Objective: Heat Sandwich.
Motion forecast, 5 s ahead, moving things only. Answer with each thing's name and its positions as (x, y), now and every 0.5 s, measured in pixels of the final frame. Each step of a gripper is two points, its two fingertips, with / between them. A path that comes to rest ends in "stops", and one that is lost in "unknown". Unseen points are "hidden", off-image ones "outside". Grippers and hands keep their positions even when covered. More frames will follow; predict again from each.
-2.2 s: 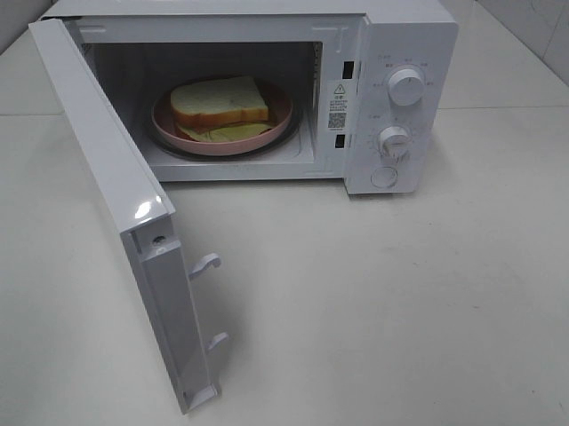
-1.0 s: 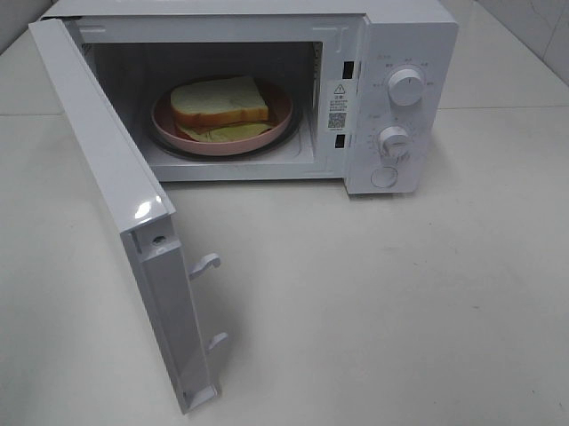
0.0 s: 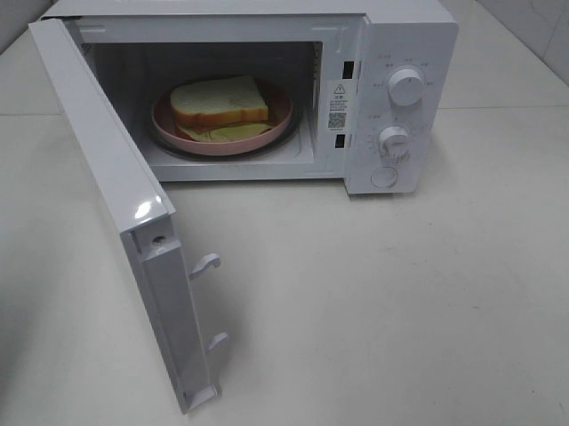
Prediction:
white microwave door: (121, 205) (121, 205) (121, 205) (125, 203) (152, 187) (190, 156) (208, 134) (209, 127) (210, 120) (211, 114) (211, 114)
left gripper: outside outside outside (33, 127)/(38, 138) (100, 132)/(104, 143) (164, 124)/(168, 135) (227, 106)/(231, 116) (266, 92)/(270, 101) (304, 77)/(309, 86) (336, 66)/(341, 74) (341, 68)/(345, 76)

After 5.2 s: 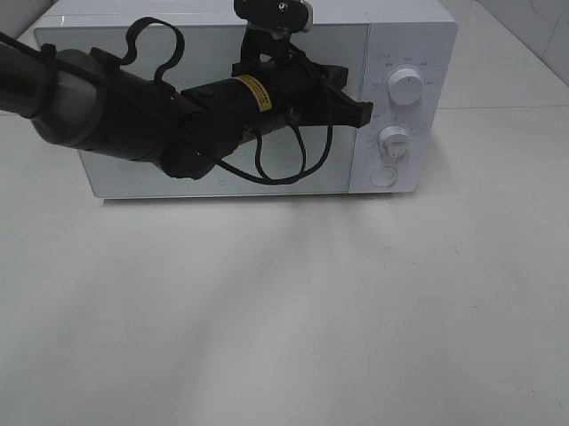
left gripper: (342, 69)/(347, 77) (320, 84)/(325, 92) (279, 118)/(286, 126) (226, 181)/(238, 191) (135, 193)/(150, 202) (46, 154)/(60, 162) outside outside outside outside outside

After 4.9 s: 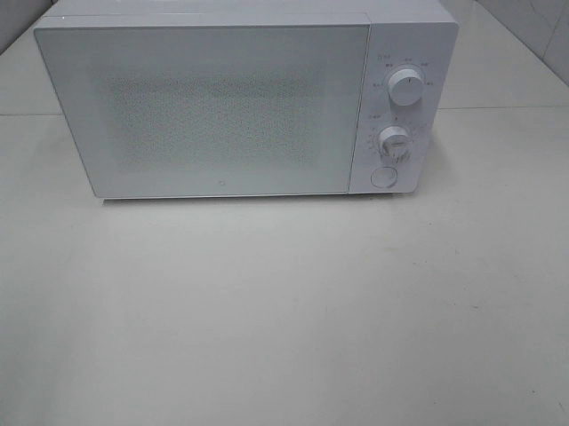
right gripper: outside outside outside outside outside outside outside outside outside (497, 106)/(501, 93) (506, 137)/(512, 124)

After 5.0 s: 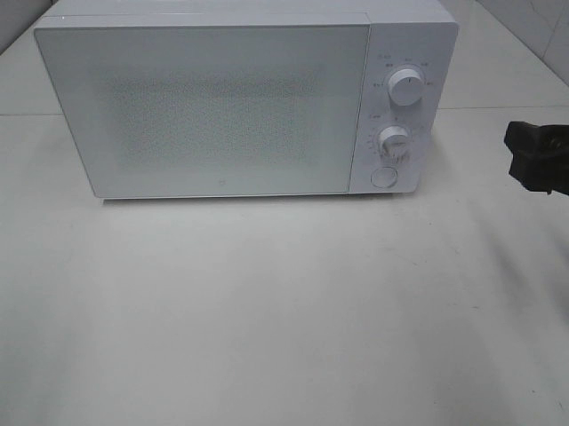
right gripper: (506, 137)/(512, 124) (474, 135)/(481, 122) (445, 155)/(452, 145) (416, 188)/(423, 180) (405, 204)/(412, 196) (405, 202)/(414, 195) (402, 194)/(420, 190) (395, 180)/(430, 183) (374, 147)/(418, 148) (370, 144)/(416, 145) (369, 141)/(414, 142)

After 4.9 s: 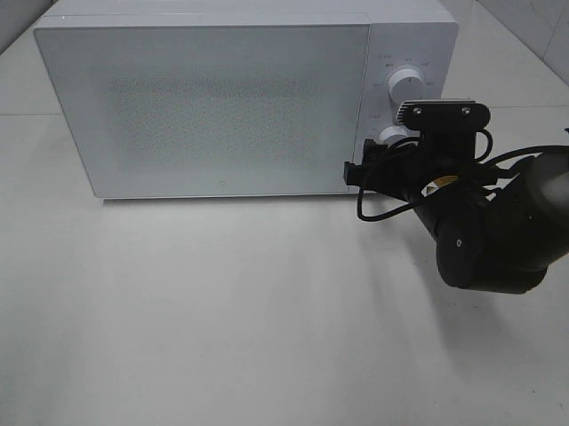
right gripper: (368, 142)/(414, 143) (373, 138)/(413, 139) (380, 138)/(408, 139) (380, 138)/(408, 139) (383, 134)/(407, 146) (388, 130)/(401, 151) (393, 128)/(395, 154) (398, 128)/(389, 154) (399, 128)/(389, 154) (399, 129)/(390, 161) (400, 130)/(390, 173)

